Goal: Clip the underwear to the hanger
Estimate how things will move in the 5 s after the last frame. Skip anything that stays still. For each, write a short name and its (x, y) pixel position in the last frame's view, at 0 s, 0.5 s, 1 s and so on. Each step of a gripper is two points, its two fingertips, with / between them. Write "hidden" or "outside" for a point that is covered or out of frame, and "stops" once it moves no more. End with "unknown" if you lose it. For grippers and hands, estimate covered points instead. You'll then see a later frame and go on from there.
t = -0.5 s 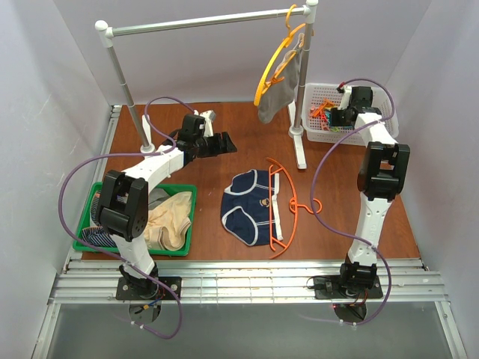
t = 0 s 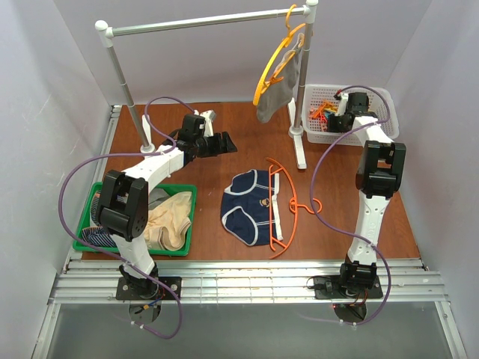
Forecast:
left gripper: (237, 150)/(234, 151) (239, 157)/(237, 159) (242, 165)/(239, 168) (244, 173)/(242, 176) (246, 181)/(244, 184) (248, 189)/(247, 192) (251, 196)/(249, 200) (253, 204)/(251, 209) stops
right gripper: (328, 118)/(328, 128) (319, 131)/(319, 140) (310, 144)/(310, 152) (301, 156)/(302, 165) (291, 169)/(293, 177) (282, 182)/(284, 189) (273, 194)/(275, 202) (264, 207)/(266, 214) stops

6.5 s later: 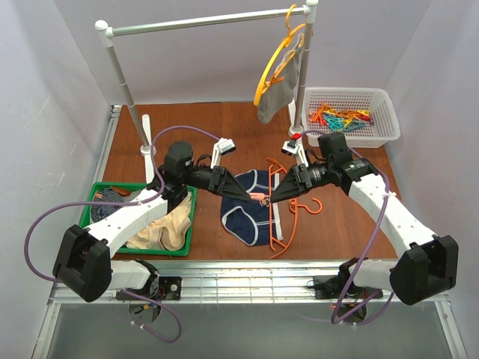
pink clothespin: (257, 196) (257, 190) (258, 187) (258, 186) hidden hidden hidden hidden hidden hidden hidden
left gripper: (251, 197)/(250, 201) (252, 191)/(250, 196) (253, 189)/(252, 193) (253, 188)/(252, 192) (252, 186)/(251, 190) (251, 184)/(249, 188) (250, 183)/(248, 187) (249, 181)/(247, 185) (248, 179)/(246, 183) (247, 178)/(245, 182) (245, 176)/(243, 180)
right gripper: (270, 197)/(272, 203) (271, 190)/(272, 195) (266, 183)/(268, 188) (262, 182)/(264, 187) (261, 182)/(263, 187) (260, 182)/(262, 187) (259, 182)/(261, 187) (258, 182)/(260, 187) stops

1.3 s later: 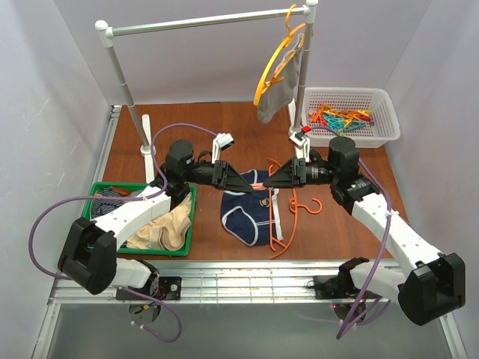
left gripper: (254, 188)/(252, 192) (253, 187)/(251, 191) (251, 185)/(250, 189) (250, 183)/(249, 187) (249, 182)/(247, 186) (248, 180)/(246, 184) (247, 178)/(245, 182) (246, 176)/(244, 181) (245, 175)/(243, 179) (244, 173)/(242, 177) (243, 171)/(240, 176)
right gripper: (263, 182)/(264, 187) (262, 182)/(263, 187) (260, 182)/(262, 187) (259, 182)/(261, 187) (258, 182)/(260, 187) (257, 182)/(259, 186) (256, 182)/(259, 186) (255, 182)/(258, 186) stops

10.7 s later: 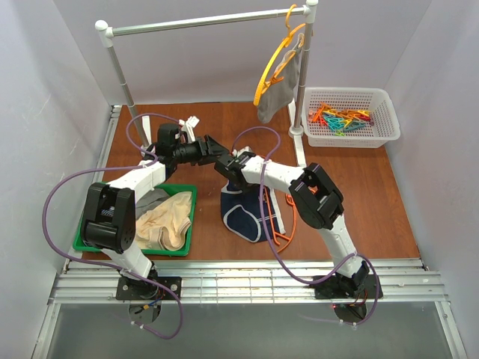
left gripper: (230, 152)/(227, 157) (228, 150)/(225, 155) (226, 148)/(223, 154) (225, 149)/(222, 155) (225, 150)/(222, 156) (225, 150)/(222, 156) (226, 153)/(223, 159) (228, 156)/(225, 162) (230, 160)/(227, 165) (231, 163)/(229, 169) (233, 167)/(230, 172)

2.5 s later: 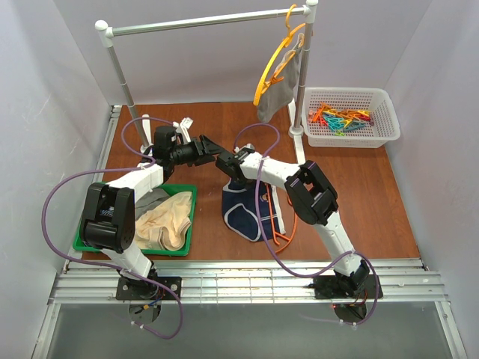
left gripper: (225, 150)/(222, 156) (226, 153)/(223, 159) (228, 156)/(225, 162) (230, 160)/(227, 165) (231, 163)/(229, 169) (233, 167)/(230, 172) (235, 170)/(232, 175) (237, 173)/(234, 178) (238, 177)/(236, 181) (240, 180)/(238, 185) (242, 184)/(239, 188)
right gripper: (240, 179)/(246, 182) (241, 180)/(247, 183) (242, 181)/(247, 184) (243, 182)/(248, 185) (244, 182)/(248, 186) (244, 183)/(249, 187) (245, 184)/(250, 188) (246, 184)/(250, 189) stops

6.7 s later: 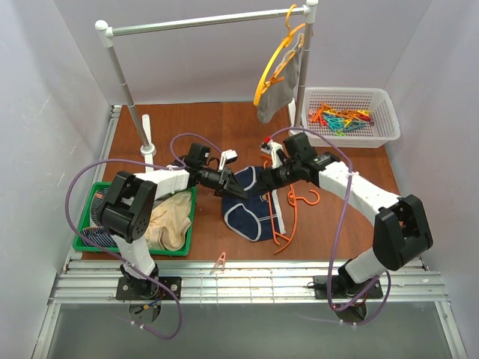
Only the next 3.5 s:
left gripper: (248, 195)/(245, 199) (231, 200)/(228, 207) (221, 203)/(215, 206) (219, 211)/(213, 212) (216, 217)/(210, 219) stops
right gripper: (251, 188)/(254, 194) (229, 236)/(235, 239) (219, 267)/(237, 273) (227, 269)/(244, 275) (226, 272)/(244, 277) (224, 274)/(243, 277) (223, 275)/(240, 277) (223, 277)/(238, 277)

